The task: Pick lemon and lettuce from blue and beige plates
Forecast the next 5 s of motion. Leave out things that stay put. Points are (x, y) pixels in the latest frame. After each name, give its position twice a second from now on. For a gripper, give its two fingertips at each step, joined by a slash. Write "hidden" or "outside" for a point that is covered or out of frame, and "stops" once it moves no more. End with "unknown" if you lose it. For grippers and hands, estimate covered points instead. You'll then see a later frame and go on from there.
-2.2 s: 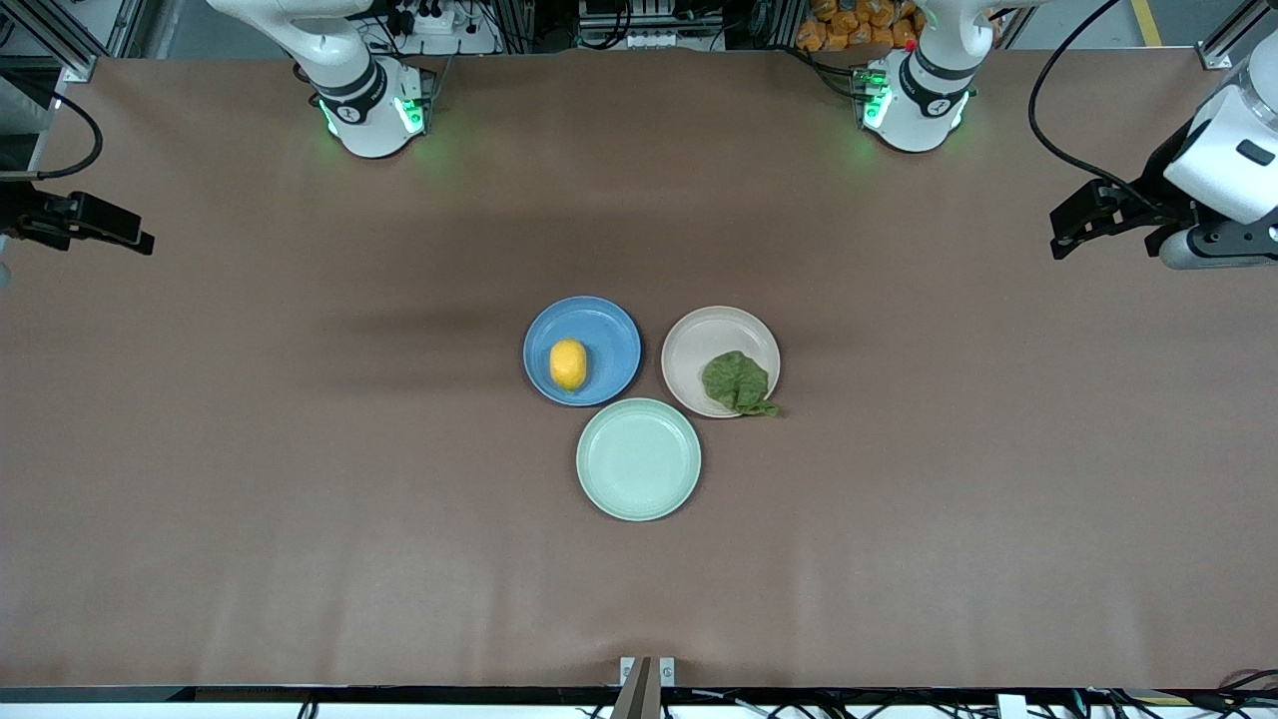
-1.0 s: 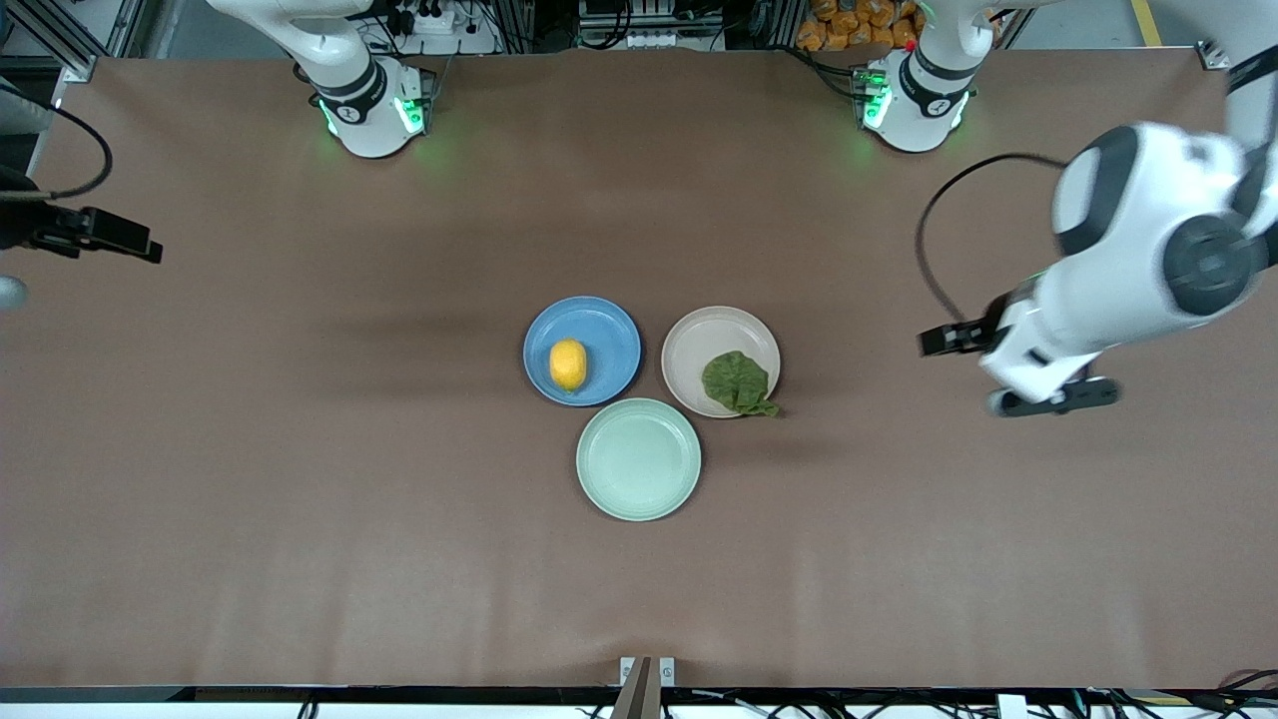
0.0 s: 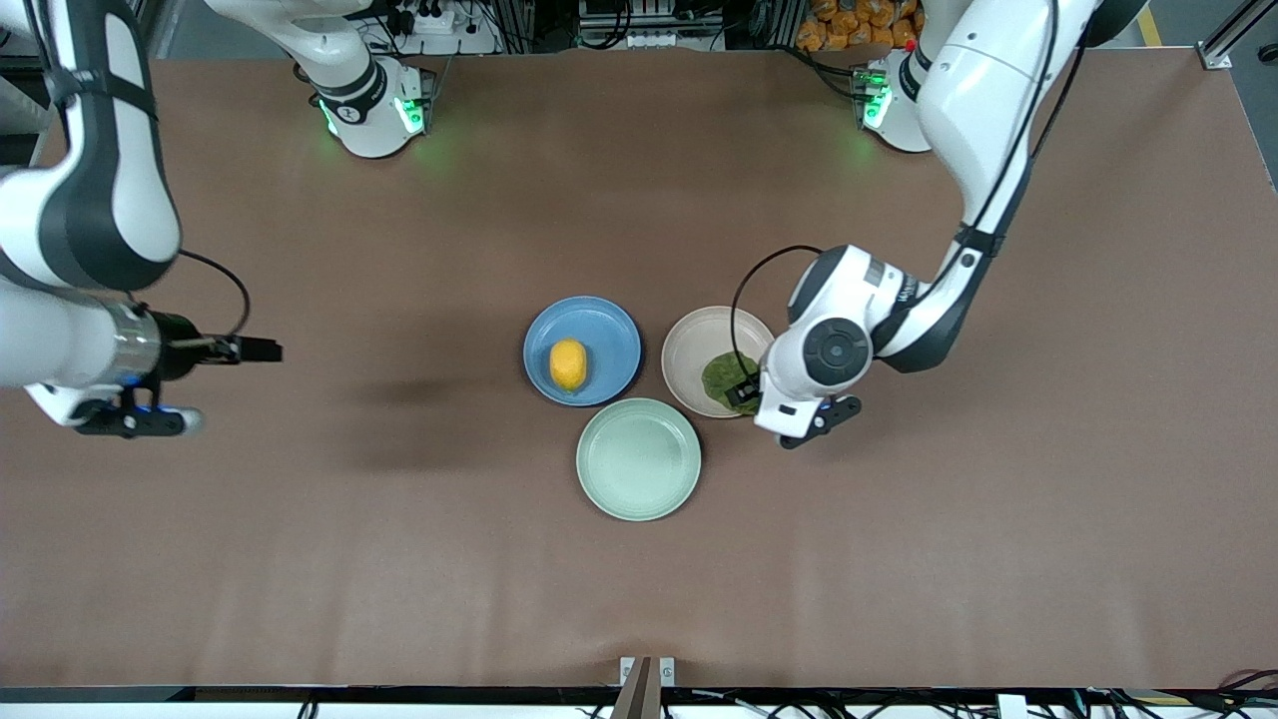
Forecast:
yellow lemon: (569, 365) (569, 365) (569, 365) (569, 365) (569, 365) (569, 365) (569, 365) (569, 365) (536, 377) (495, 390) (442, 404)
green lettuce leaf: (739, 383) (739, 383) (739, 383) (739, 383) (739, 383) (739, 383) (747, 395) (825, 420) (868, 431) (899, 438) (925, 443)
robot's left gripper: (740, 392)/(787, 366) (721, 387)/(767, 362) (714, 394)/(759, 370) (718, 395)/(753, 377) (725, 392)/(743, 383) (730, 388)/(731, 387) (732, 388)/(733, 388) (825, 407)/(825, 406) (918, 420)/(919, 420) (930, 428)/(952, 417) (946, 438)/(1001, 412)
robot's right gripper: (221, 355)/(282, 355) (298, 395)/(356, 392) (377, 414)/(434, 412) (455, 403)/(509, 409) (507, 384)/(560, 390) (527, 365)/(579, 370) (544, 358)/(594, 365) (552, 360)/(597, 366) (561, 362)/(591, 366) (514, 361)/(547, 362) (425, 395)/(460, 389)

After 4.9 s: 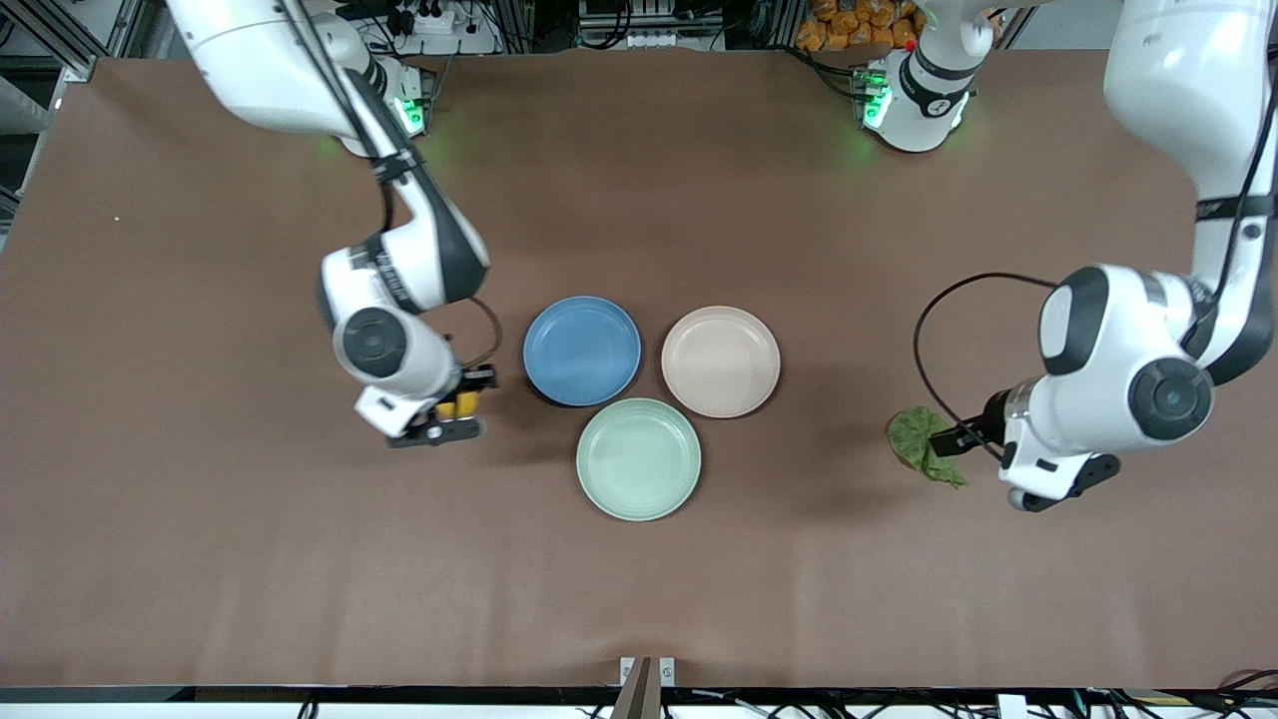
yellow lemon: (461, 401) (353, 414) (307, 419) (318, 416) (332, 422) stops
robot's left gripper: (939, 440)/(991, 414) (971, 413)/(1036, 391) (1005, 363)/(1081, 346) (1034, 314)/(1118, 303) (1056, 294)/(1141, 283) (1067, 281)/(1152, 269) (1060, 279)/(1145, 268) (1031, 262)/(1114, 256) stops
robot's right gripper: (445, 391)/(479, 386) (337, 406)/(372, 399) (293, 415)/(328, 410) (310, 409)/(343, 405) (323, 419)/(355, 414) (311, 425)/(361, 418) (281, 428)/(339, 418) (239, 402)/(302, 390) (189, 351)/(256, 338) (127, 279)/(195, 267) (106, 246)/(178, 234)

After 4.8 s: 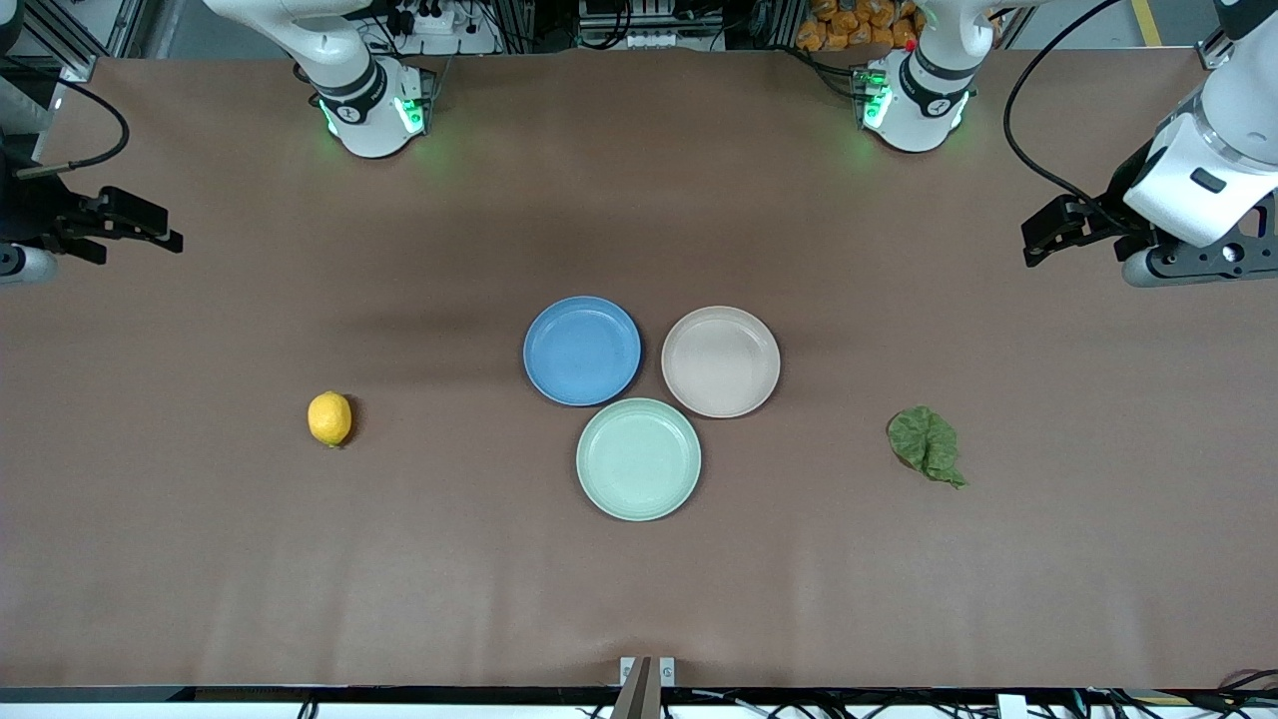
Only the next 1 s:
robot's right gripper: (110, 255)/(180, 244) (96, 231)/(169, 219) (79, 229)/(157, 220)

